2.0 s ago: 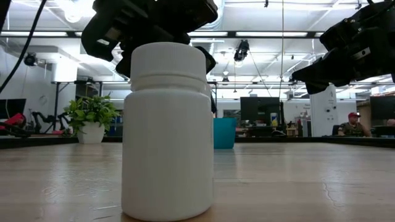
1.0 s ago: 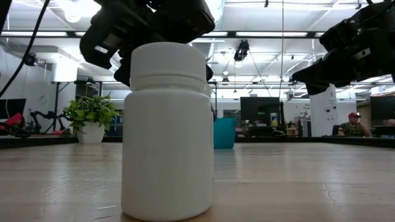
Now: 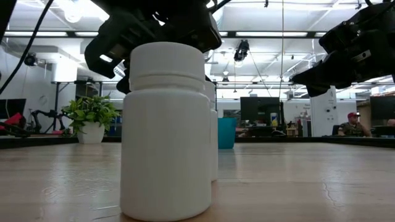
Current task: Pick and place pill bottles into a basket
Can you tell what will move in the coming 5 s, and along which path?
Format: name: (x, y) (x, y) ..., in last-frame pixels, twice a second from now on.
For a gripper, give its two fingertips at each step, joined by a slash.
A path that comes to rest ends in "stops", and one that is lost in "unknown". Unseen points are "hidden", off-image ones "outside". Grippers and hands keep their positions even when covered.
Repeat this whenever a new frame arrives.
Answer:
white pill bottle: hidden hidden (190, 54) (184, 62) hidden hidden hidden hidden hidden hidden hidden
robot's left gripper: (215, 132)/(193, 129) (210, 127)/(197, 125) (206, 54)/(197, 50) (201, 62)/(198, 62) (202, 85)/(200, 85) (206, 99)/(204, 99) (203, 114)/(201, 114) (202, 114)/(200, 115) (202, 121)/(200, 121) (202, 124)/(201, 125) (200, 126)/(198, 127)
robot's right gripper: (293, 80)/(293, 80) (293, 80)/(293, 80) (293, 80)/(293, 80) (293, 81)/(293, 81) (294, 84)/(294, 84) (295, 86)/(295, 86) stops

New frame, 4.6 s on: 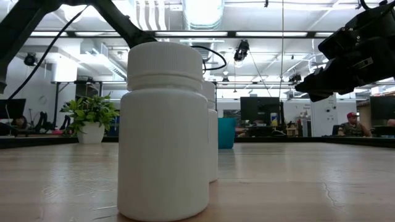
robot's left gripper: (202, 125)/(200, 125) (200, 126)/(198, 127) (200, 126)/(198, 127) (200, 126)/(198, 127) (202, 125)/(200, 125) (203, 122)/(201, 123) (205, 106)/(204, 106) (206, 59)/(203, 57) (177, 39)/(176, 39) (141, 19)/(141, 19) (123, 22)/(123, 22)
robot's right gripper: (296, 89)/(296, 89) (295, 89)/(295, 89) (295, 89)/(295, 89) (295, 89)/(295, 89) (296, 89)/(296, 89) (296, 89)/(296, 89) (295, 88)/(295, 88) (295, 86)/(295, 86) (295, 86)/(295, 86) (291, 73)/(291, 73) (286, 47)/(286, 47)

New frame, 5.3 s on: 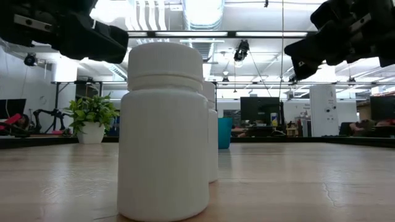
robot's left gripper: (125, 47)/(125, 47) (112, 45)/(112, 45) (90, 35)/(90, 35) (81, 49)/(81, 49) (80, 52)/(80, 52) (81, 53)/(80, 53) (87, 50)/(86, 50) (105, 59)/(105, 59) (102, 54)/(102, 54) (93, 44)/(93, 44) (91, 45)/(91, 45)
robot's right gripper: (284, 51)/(284, 51) (282, 44)/(282, 44) (275, 52)/(275, 52) (289, 58)/(289, 58) (288, 55)/(288, 55) (291, 28)/(291, 28) (286, 1)/(286, 1) (285, 8)/(285, 8) (286, 14)/(286, 14) outside outside

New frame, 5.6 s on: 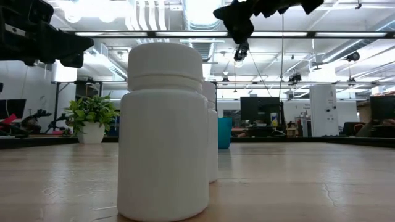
robot's left gripper: (92, 46)/(92, 46) (92, 47)/(92, 47) (92, 49)/(92, 49) (92, 51)/(92, 51) (93, 54)/(93, 54) (92, 57)/(92, 57) stops
robot's right gripper: outside/(215, 12) (235, 18)/(221, 46) (234, 20)/(220, 53) (226, 53)/(215, 80) (213, 56)/(201, 79) (211, 67)/(197, 88) (217, 73)/(202, 91) (202, 65)/(190, 86) (201, 74)/(188, 93) (196, 91)/(185, 106) (197, 113)/(185, 123)

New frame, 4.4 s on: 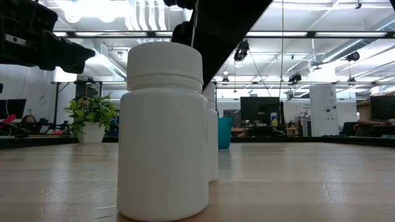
white pill bottle: (192, 132) (192, 132) (192, 132) (191, 128) (199, 48) (201, 40) (204, 58) (217, 90) (218, 97) (219, 104) (220, 111)
robot's right gripper: (197, 88)/(185, 104) (200, 115)/(188, 124) (194, 115)/(185, 123) (190, 111)/(184, 117) (199, 39)/(197, 49) (201, 32)/(202, 38) (202, 55)/(204, 59) (213, 87)/(215, 90) (213, 94)/(215, 97) (212, 98)/(214, 101) (216, 109)/(218, 112)

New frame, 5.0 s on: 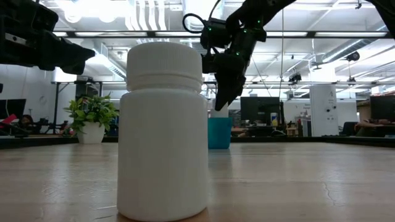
white pill bottle: (220, 111) (220, 117) (221, 121) hidden hidden hidden hidden (220, 122) (220, 114) hidden hidden
robot's right gripper: (216, 109)/(218, 112) (218, 116)/(219, 119) (217, 118)/(218, 121) (219, 121)/(220, 124) (218, 120)/(220, 124) (220, 121)/(221, 125) (218, 121)/(219, 125) (216, 120)/(218, 124) (214, 109)/(216, 113) (215, 103)/(216, 108) (217, 105)/(218, 109)

